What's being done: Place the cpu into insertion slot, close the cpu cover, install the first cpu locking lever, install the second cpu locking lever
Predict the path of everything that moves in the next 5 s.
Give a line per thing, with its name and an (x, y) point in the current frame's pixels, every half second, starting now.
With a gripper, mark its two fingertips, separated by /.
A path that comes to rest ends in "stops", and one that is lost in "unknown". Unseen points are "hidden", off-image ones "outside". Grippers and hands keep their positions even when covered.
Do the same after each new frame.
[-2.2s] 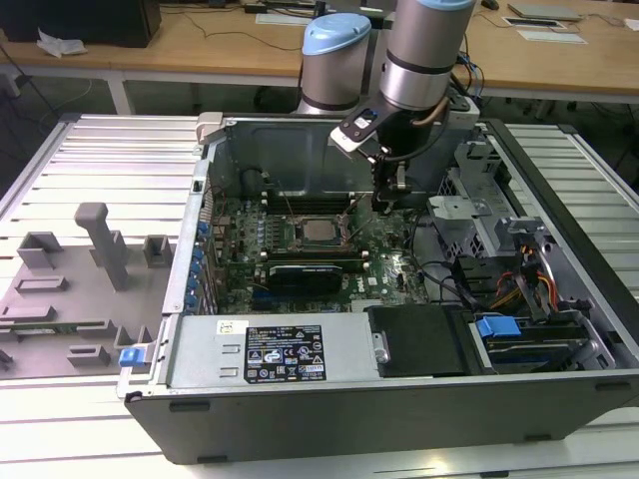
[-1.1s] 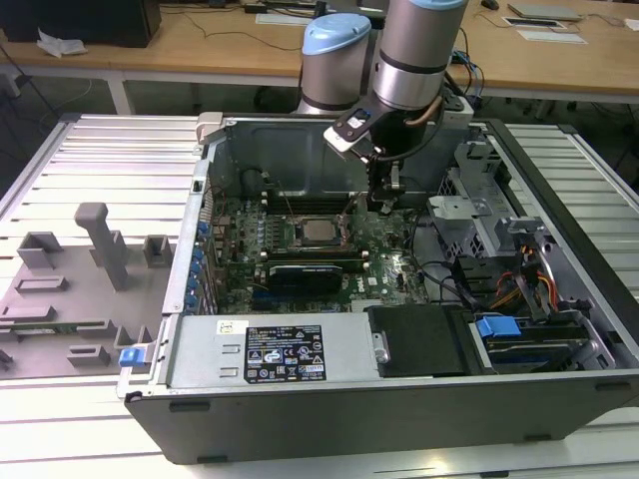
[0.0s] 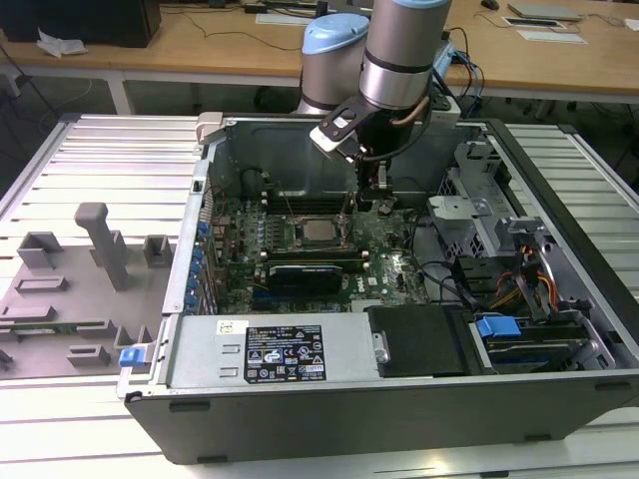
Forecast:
metal CPU socket cover: (339, 218) (329, 221) (323, 226) (321, 231) stops
metal CPU locking lever: (289, 204) (289, 204) (299, 205) (316, 207) stops
metal CPU locking lever: (346, 224) (334, 226) (326, 230) (321, 234) stops
gripper: (362, 209)/(362, 209) (356, 209)/(356, 209) (349, 209)/(349, 209) (345, 209)/(345, 209) (340, 210)/(340, 210) (332, 213)/(332, 213) (328, 216)/(328, 216) stops

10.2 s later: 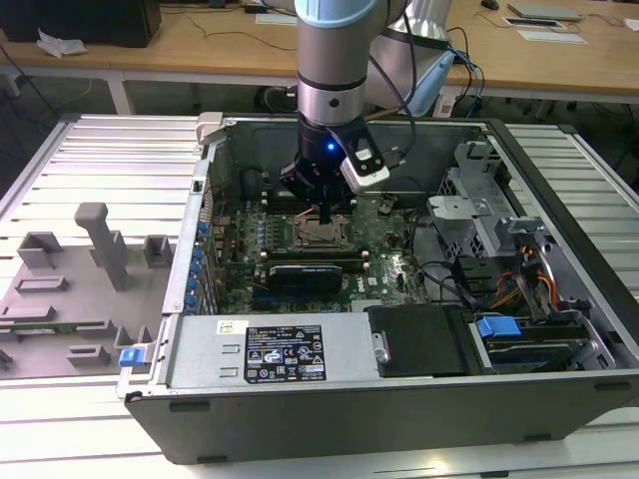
gripper: (325, 220)/(324, 220) (325, 218)/(324, 218) (325, 217)/(324, 217) (325, 217)/(324, 217) (325, 217)/(324, 217) (325, 216)/(325, 216) (327, 213)/(327, 213) (328, 206)/(328, 206) (328, 201)/(327, 201) stops

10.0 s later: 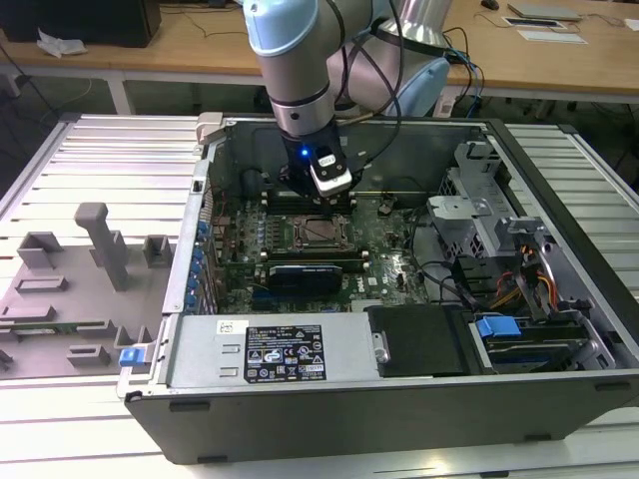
gripper: (329, 213)/(329, 213) (330, 213)/(329, 213) (330, 213)/(329, 213) (330, 207)/(330, 207) (331, 202)/(331, 202) (331, 201)/(331, 201) (324, 202)/(323, 202) (317, 204)/(316, 204) (317, 207)/(316, 207) (316, 213)/(316, 213) (314, 219)/(314, 219)

